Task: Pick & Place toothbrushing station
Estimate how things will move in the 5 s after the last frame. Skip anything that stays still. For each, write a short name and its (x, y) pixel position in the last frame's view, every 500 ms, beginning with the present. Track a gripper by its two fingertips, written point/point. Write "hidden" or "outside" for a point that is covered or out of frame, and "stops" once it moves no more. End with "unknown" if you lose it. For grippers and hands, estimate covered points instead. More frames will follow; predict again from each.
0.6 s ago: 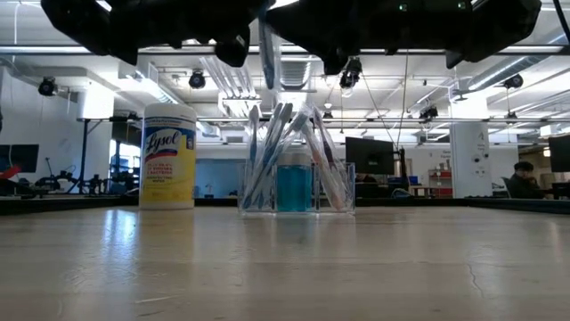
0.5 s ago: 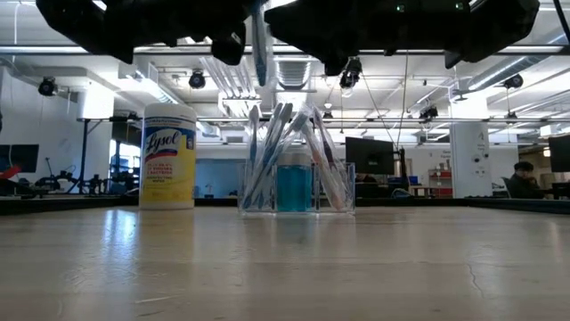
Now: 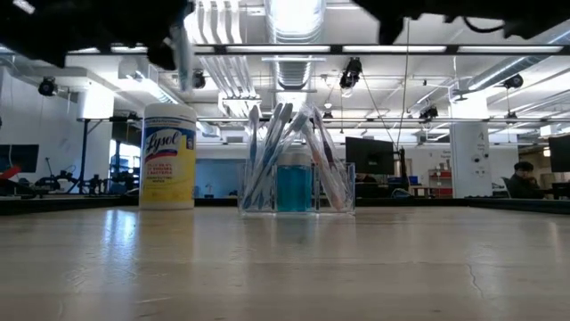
blue toothbrush in clear wrapper: (181, 29) (188, 47) (207, 69) (249, 103) (256, 137) (257, 151) stops
robot's left gripper: (195, 1)/outside (166, 34)/(164, 32) (215, 49)/(215, 48) (257, 93)/(257, 93) (265, 130)/(265, 130) (265, 149)/(266, 149) (260, 135)/(263, 133) (220, 73)/(212, 69) (152, 32)/(152, 32) (139, 61)/(139, 61) (133, 69)/(133, 68)
robot's right gripper: outside (431, 1)/(430, 1) (443, 27)/(443, 28) (441, 37)/(441, 37) (440, 41)/(440, 41) (440, 42)/(440, 42) (440, 42)/(440, 42) (440, 46)/(440, 46) (435, 47)/(435, 48) (431, 49)/(431, 50) (427, 69)/(427, 69)

